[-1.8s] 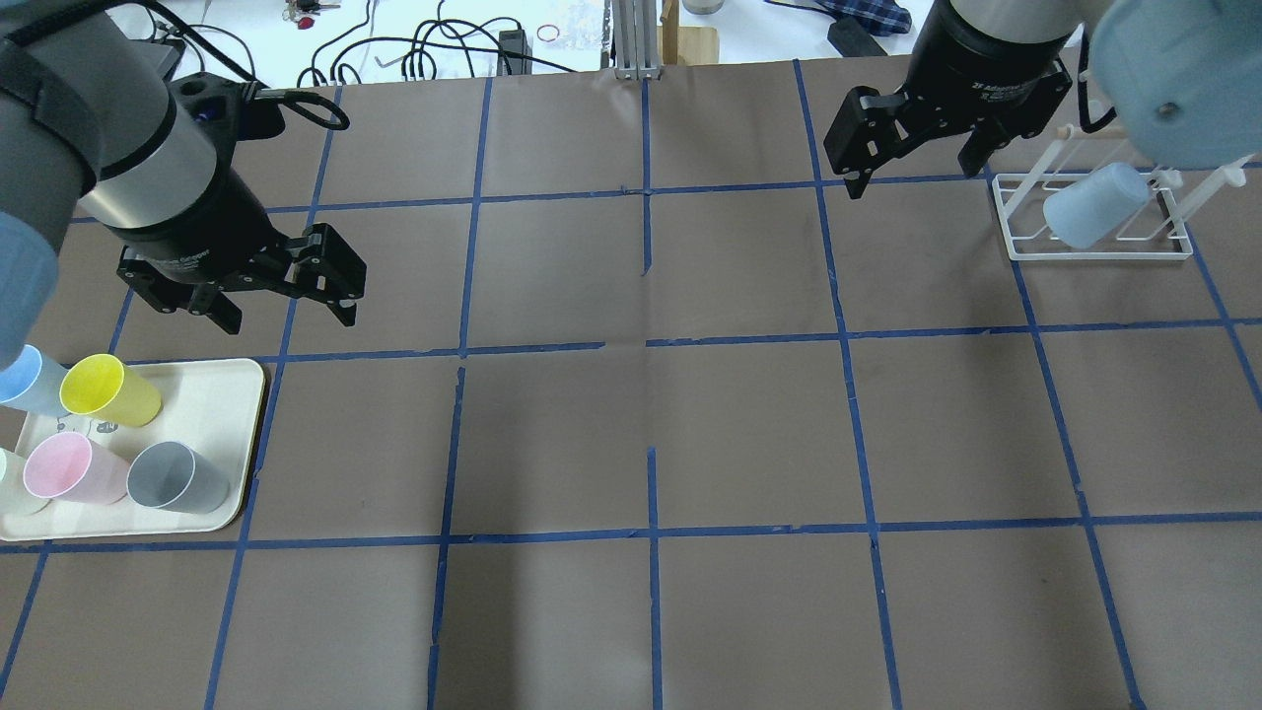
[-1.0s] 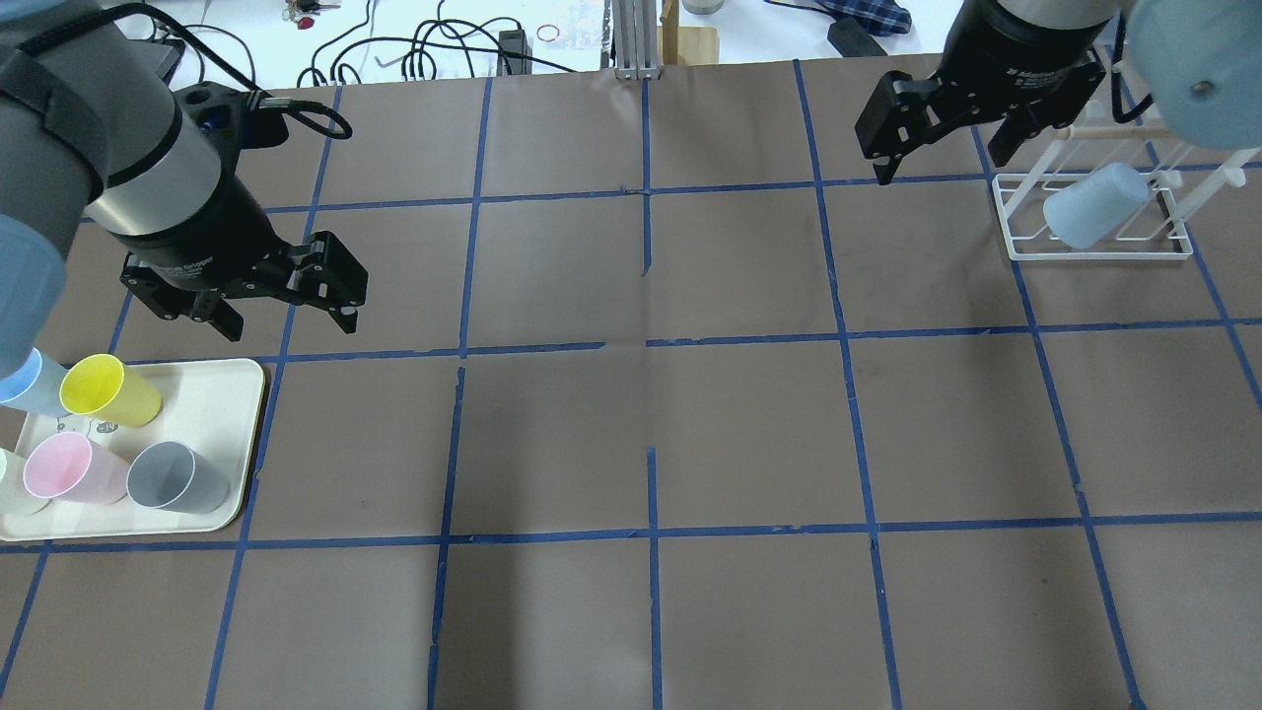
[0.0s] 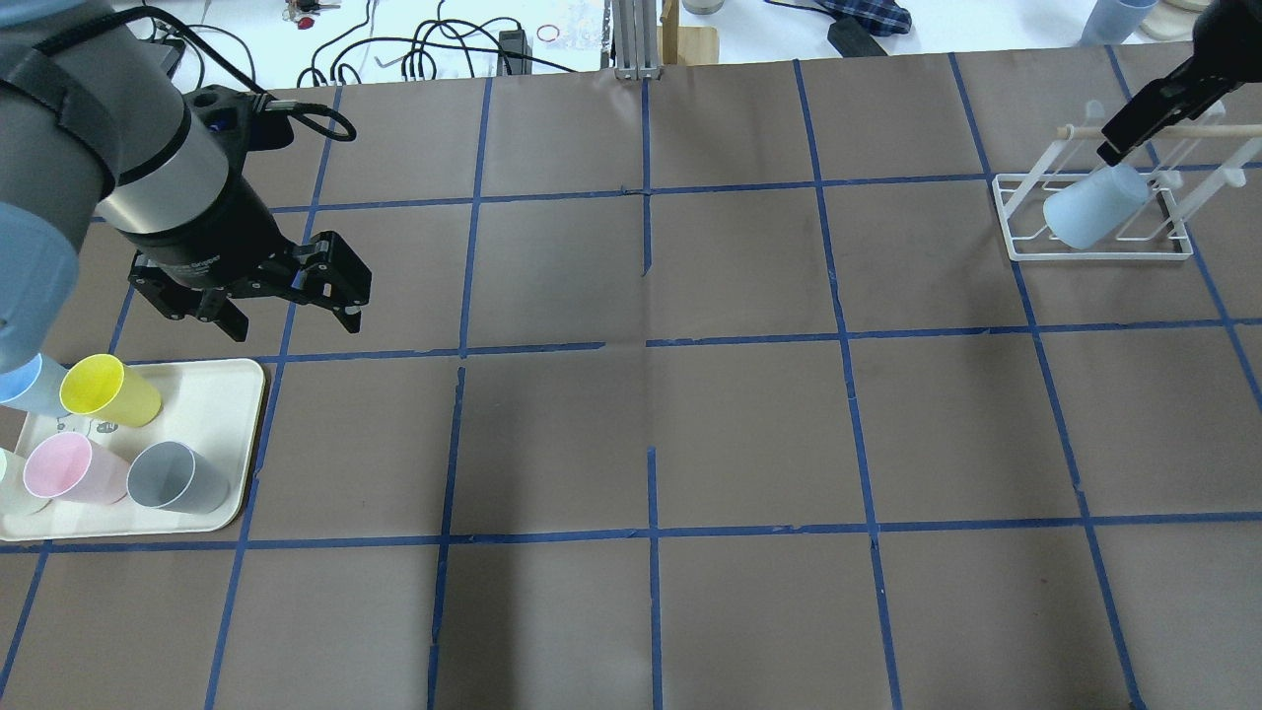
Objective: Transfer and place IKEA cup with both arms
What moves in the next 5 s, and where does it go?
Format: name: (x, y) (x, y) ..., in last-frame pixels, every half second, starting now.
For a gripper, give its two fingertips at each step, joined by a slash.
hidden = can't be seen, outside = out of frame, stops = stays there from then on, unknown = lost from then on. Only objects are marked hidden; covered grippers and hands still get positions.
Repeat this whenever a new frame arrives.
light blue cup: (1094, 205) (1094, 205) (1094, 205) (1094, 205) (1091, 203) (1092, 196) (1105, 181) (1078, 175) (1015, 181) (944, 185) (832, 192)
robot's left gripper: (249, 331)/(351, 324) (249, 332)/(352, 324) (246, 333)/(350, 325) (264, 340)/(365, 331) (348, 317)/(435, 294) (423, 275)/(487, 224) (495, 249)/(531, 173) (539, 222)/(548, 133) (565, 221)/(551, 122) (580, 237)/(557, 130) (587, 227)/(566, 125)
robot's right gripper: (1108, 156)/(1182, 114) (1119, 194)/(1150, 131) (1119, 201)/(1131, 134) (1108, 218)/(1119, 154) (1100, 223)/(1110, 161) (1097, 220)/(1107, 165) (1117, 197)/(1126, 150) (1151, 179)/(1161, 128) (1079, 199)/(1098, 161) (953, 176)/(975, 183) (847, 166)/(860, 207)

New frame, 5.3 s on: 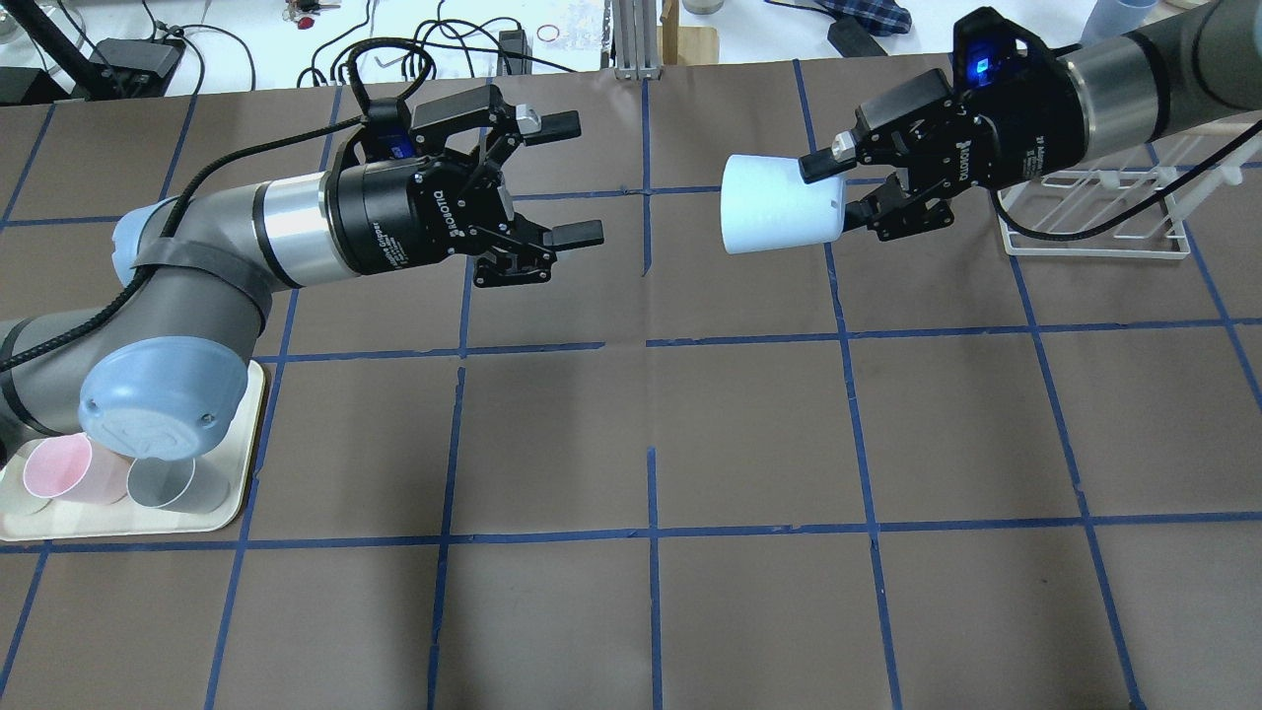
light blue cup: (781, 203) (720, 219) (662, 223) (653, 231) (653, 231) (653, 231) (653, 237) (630, 234) (594, 227) (545, 235) (430, 237)
robot's left gripper: (603, 227)/(583, 129) (626, 233)/(606, 137) (645, 243)/(628, 148) (653, 246)/(636, 150) (657, 239)/(639, 145) (666, 220)/(656, 165) (666, 200)/(663, 183) (664, 196)/(662, 183) (623, 174)/(621, 167) (556, 201)/(556, 197) (455, 209)/(456, 206)
robot's right gripper: (801, 174)/(814, 226) (742, 188)/(757, 246) (679, 190)/(697, 250) (670, 192)/(689, 251) (669, 193)/(689, 251) (669, 192)/(689, 251) (669, 192)/(689, 251) (677, 172)/(704, 257) (680, 165)/(707, 246) (699, 217)/(733, 276) (790, 291)/(844, 299)

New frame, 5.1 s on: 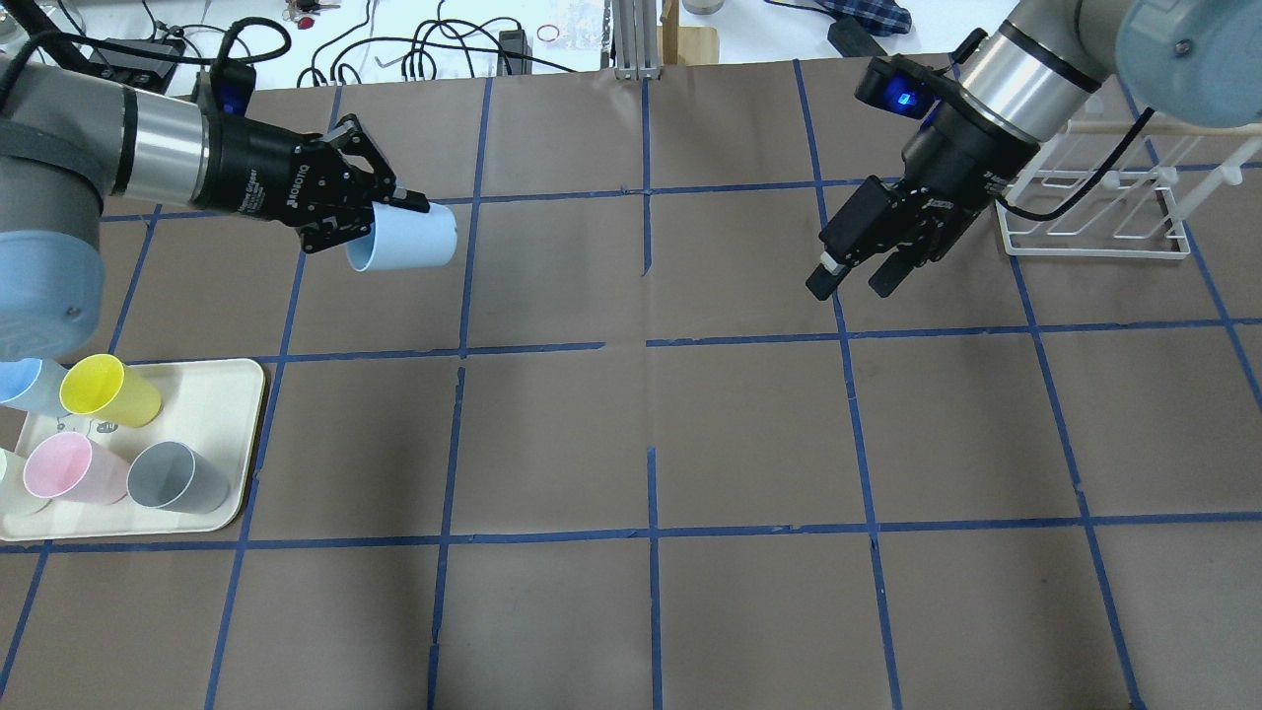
light blue cup: (402, 237) (236, 289) (149, 327) (160, 345) (172, 364) (186, 376) (197, 385) stops
robot's left gripper: (423, 210)/(425, 207) (264, 279)/(267, 277) (187, 323)/(191, 324) (196, 345)/(200, 346) (207, 364)/(210, 364) (215, 376)/(219, 376) (192, 378)/(243, 379) (133, 312)/(212, 312) (158, 249)/(253, 247) (249, 291)/(352, 294) (243, 305)/(349, 311)
robot's right gripper: (815, 295)/(872, 295) (903, 275)/(974, 252) (886, 248)/(978, 215) (845, 201)/(947, 182) (829, 166)/(931, 149) (829, 188)/(934, 181) stops

